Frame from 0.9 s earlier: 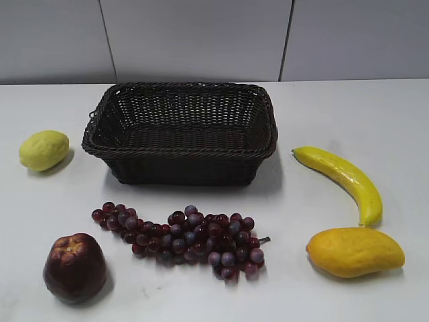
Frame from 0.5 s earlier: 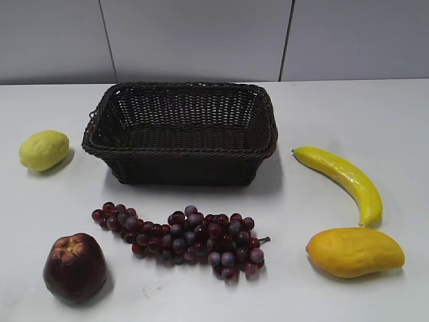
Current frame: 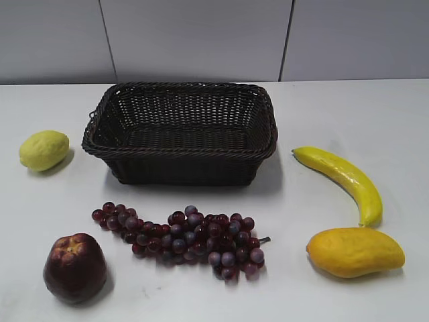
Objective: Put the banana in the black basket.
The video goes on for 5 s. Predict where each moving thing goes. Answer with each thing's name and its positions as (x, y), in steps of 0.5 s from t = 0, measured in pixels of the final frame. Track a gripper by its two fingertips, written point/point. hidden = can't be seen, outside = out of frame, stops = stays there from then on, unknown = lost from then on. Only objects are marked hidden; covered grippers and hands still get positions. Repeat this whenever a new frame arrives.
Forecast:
yellow banana: (345, 178) (345, 178) (345, 178) (345, 178) (345, 178) (345, 178) (335, 166) (293, 116) (250, 66) (220, 63) (205, 122)
robot's right gripper: outside outside outside (385, 153)/(424, 147) (344, 170)/(380, 161) (342, 186)/(373, 176) (346, 192)/(365, 186) (348, 140)/(367, 135) (274, 46)/(293, 41) (198, 80)/(215, 72) (195, 109)/(222, 95)

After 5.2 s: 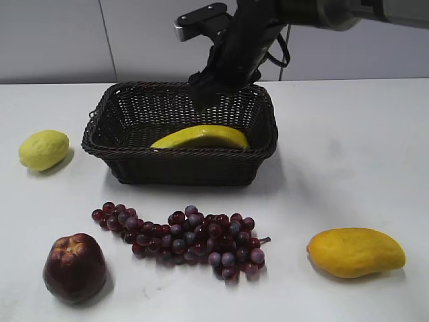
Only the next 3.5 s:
robot's right gripper: (198, 110)/(226, 94) (225, 50)/(258, 31) outside outside outside outside stops

